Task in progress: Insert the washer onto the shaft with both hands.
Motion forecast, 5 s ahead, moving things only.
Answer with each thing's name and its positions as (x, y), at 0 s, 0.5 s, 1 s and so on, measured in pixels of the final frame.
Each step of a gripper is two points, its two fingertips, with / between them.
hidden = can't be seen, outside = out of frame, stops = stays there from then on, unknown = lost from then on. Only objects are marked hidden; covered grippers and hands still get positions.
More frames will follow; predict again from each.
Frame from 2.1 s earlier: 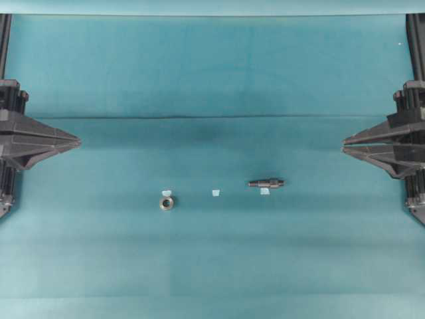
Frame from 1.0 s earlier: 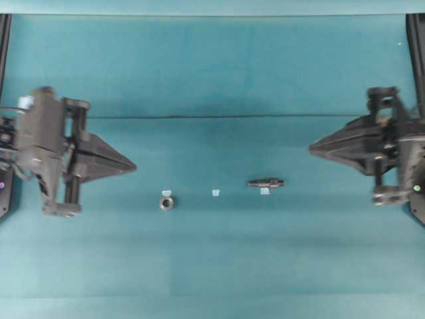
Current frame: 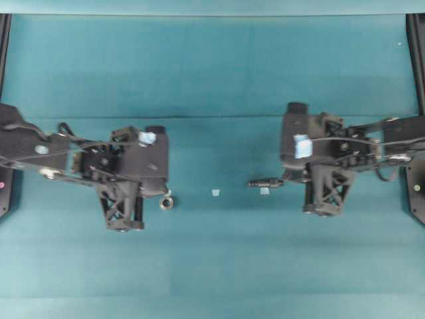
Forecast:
robot's left gripper: (169, 194)/(169, 195) (171, 198)/(171, 199) (172, 192)/(171, 207) (167, 181)/(165, 223) (170, 186)/(168, 226) (171, 187)/(170, 226) stops
robot's right gripper: (286, 175)/(286, 175) (275, 180)/(275, 180) (272, 188)/(272, 166) (272, 201)/(272, 158) (275, 203)/(274, 161) (273, 204)/(272, 162) (272, 205)/(272, 163) (274, 201)/(273, 160) (276, 201)/(274, 160) stops

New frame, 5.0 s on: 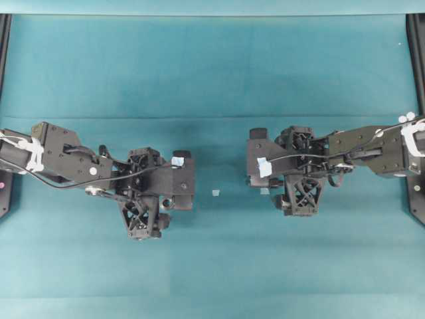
metal washer: (167, 203) (167, 203) (167, 203) (167, 203) (167, 203) (167, 203) hidden (191, 200) (199, 199) (204, 198) (210, 197)
dark metal shaft: (266, 183) (266, 183) (266, 182) (266, 181) (266, 180) (264, 175) (262, 178) (264, 191) (265, 202) (256, 207) (252, 207)
robot's left gripper: (172, 187)/(172, 226) (173, 189)/(172, 223) (172, 200)/(172, 215) (172, 201)/(171, 216) (172, 202)/(172, 216) (174, 202)/(174, 216) (186, 198)/(186, 214) (195, 195)/(194, 211) (203, 192)/(202, 208) (206, 191)/(205, 208) (210, 191)/(209, 208)
robot's right gripper: (279, 201)/(277, 160) (277, 193)/(276, 166) (275, 183)/(275, 176) (275, 182)/(275, 178) (275, 182)/(275, 178) (273, 177)/(273, 173) (270, 179)/(270, 175) (274, 191)/(274, 187) (273, 205)/(273, 201) (263, 208)/(263, 204) (259, 209)/(258, 205)

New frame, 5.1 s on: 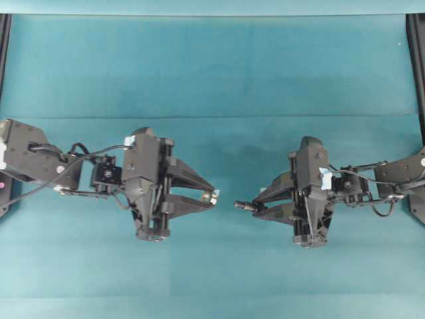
metal washer: (211, 197) (219, 200) (224, 203) (227, 203) (228, 204) (230, 203) stops
dark metal shaft: (251, 207) (249, 206) (246, 206) (241, 206) (239, 206) (237, 205) (235, 204) (234, 203) stops
robot's left gripper: (212, 191)/(211, 208) (222, 194)/(221, 210) (226, 197)/(225, 214) (229, 198)/(229, 214) (229, 198)/(228, 215) (233, 199)/(232, 215) (236, 199)/(236, 216) (235, 200)/(235, 217) (236, 200)/(236, 217) (235, 192)/(234, 228) (231, 190)/(229, 230)
robot's right gripper: (258, 209)/(258, 205) (256, 208)/(256, 204) (253, 208)/(253, 204) (249, 208)/(248, 204) (247, 207)/(246, 203) (245, 205)/(245, 201) (243, 205)/(243, 201) (239, 203)/(238, 199) stops

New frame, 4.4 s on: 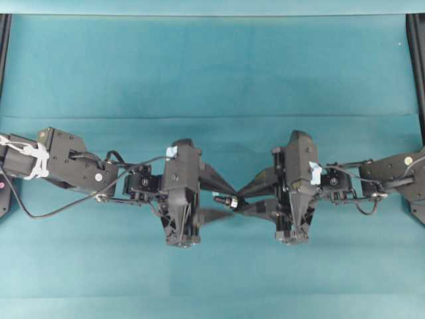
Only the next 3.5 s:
robot's left gripper: (236, 197)/(235, 221) (231, 189)/(230, 230) (220, 189)/(218, 229) (194, 184)/(190, 224) (180, 182)/(175, 222) (179, 179)/(174, 220) stops

